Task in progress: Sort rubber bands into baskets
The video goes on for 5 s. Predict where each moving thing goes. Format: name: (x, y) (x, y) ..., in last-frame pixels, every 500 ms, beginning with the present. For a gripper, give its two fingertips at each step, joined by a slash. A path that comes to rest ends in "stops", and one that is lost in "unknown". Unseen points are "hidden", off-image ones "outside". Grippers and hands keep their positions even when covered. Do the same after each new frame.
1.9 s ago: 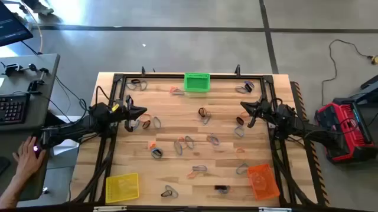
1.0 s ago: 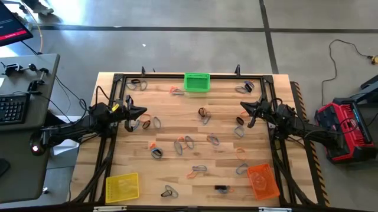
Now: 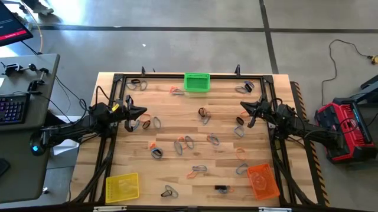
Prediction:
robot's left gripper: (147, 109)/(147, 109) (147, 109)/(147, 109) (147, 108)/(147, 108) (147, 106)/(147, 106) (146, 104)/(146, 104) (146, 105)/(146, 105) (146, 104)/(146, 104) (146, 103)/(146, 103) (145, 103)/(145, 103) (143, 100)/(143, 100) (143, 100)/(143, 100)
robot's right gripper: (241, 103)/(241, 103) (241, 103)/(241, 103) (241, 102)/(241, 102) (239, 106)/(239, 106) (233, 113)/(233, 113) (222, 114)/(223, 112) (215, 111)/(218, 107) (229, 90)/(232, 86) (236, 89)/(238, 86) (234, 90)/(237, 87) (233, 90)/(236, 88)

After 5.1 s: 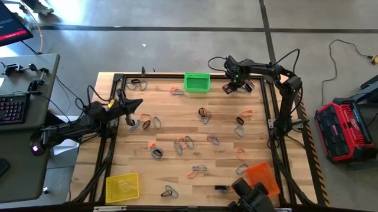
gray rubber band: (241, 90) (242, 90) (238, 95) (243, 121) (251, 151) (256, 176) hidden hidden hidden hidden hidden
robot's right gripper: (234, 90)/(236, 88) (235, 89)/(236, 89) (233, 92)/(233, 92) (246, 126)/(246, 126) (254, 158)/(254, 158) (253, 170)/(253, 170) (258, 181)/(258, 181) (252, 175)/(252, 175) (255, 182)/(255, 182) (256, 184)/(258, 182) (256, 175)/(258, 173)

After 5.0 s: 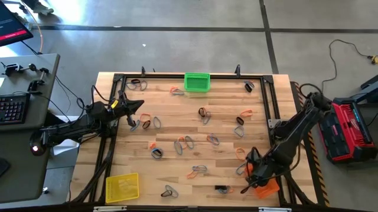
robot's left gripper: (144, 101)/(144, 101) (144, 101)/(144, 101) (146, 103)/(146, 103) (150, 101)/(150, 101) (157, 95)/(157, 95) (167, 86)/(167, 86) (172, 87)/(172, 87) (170, 86)/(170, 88) (171, 84)/(172, 87) stops
robot's right gripper: (256, 175)/(258, 173) (238, 150)/(238, 150) (214, 134)/(214, 134) (209, 119)/(209, 119) stops

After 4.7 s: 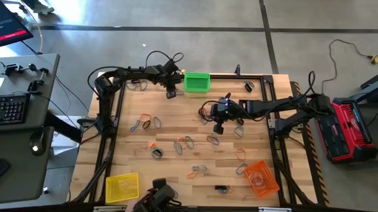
orange rubber band: hidden hidden hidden (171, 87) (163, 103) (144, 128) (132, 153) hidden hidden hidden hidden
yellow basket: (122, 187) (122, 187) (122, 187) (122, 187) (122, 187) (122, 187) (122, 187) (123, 187) (123, 186) (125, 185) (129, 180)
robot's left gripper: (174, 85)/(175, 89) (174, 84)/(174, 85) (172, 78)/(172, 78) (171, 83)/(171, 83) (164, 101)/(164, 101) (146, 126)/(146, 126) (130, 155)/(130, 155) (132, 179)/(132, 179) (133, 180)/(133, 180) (137, 172)/(137, 172) (140, 167)/(140, 167)
robot's right gripper: (208, 117)/(208, 117) (209, 117)/(209, 117) (207, 117)/(207, 117) (202, 112)/(202, 112) (201, 111)/(201, 111) (201, 111)/(201, 111) (201, 111)/(201, 111) (201, 111)/(201, 111) (202, 112)/(202, 112) (204, 114)/(204, 114) (204, 114)/(204, 114)

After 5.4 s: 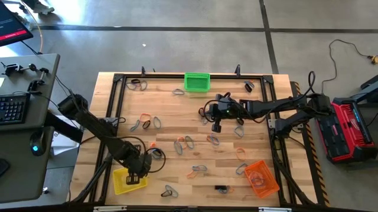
robot's left gripper: (138, 170)/(138, 170) (142, 171)/(142, 171) (139, 174)/(139, 174) (140, 174)/(140, 175) (137, 173)/(137, 176) (144, 155)/(144, 155) (151, 125)/(151, 125) (147, 97)/(147, 97) (145, 84)/(145, 84) (140, 79)/(142, 82) (137, 79)/(140, 82)

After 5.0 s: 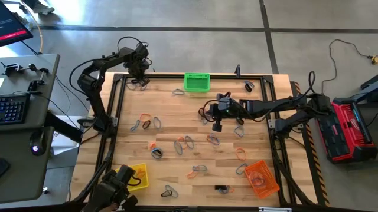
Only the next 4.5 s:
black rubber band: (135, 81) (135, 81) (135, 81) (137, 77) (139, 72) hidden hidden hidden hidden (200, 86)
robot's left gripper: (137, 79)/(140, 82) (137, 80)/(139, 82) (138, 81)/(138, 81) (138, 76)/(138, 76) (152, 72)/(152, 72) (177, 72)/(177, 72) (188, 73)/(188, 73) (197, 78)/(197, 78) (197, 83)/(197, 83) (197, 83)/(197, 84)

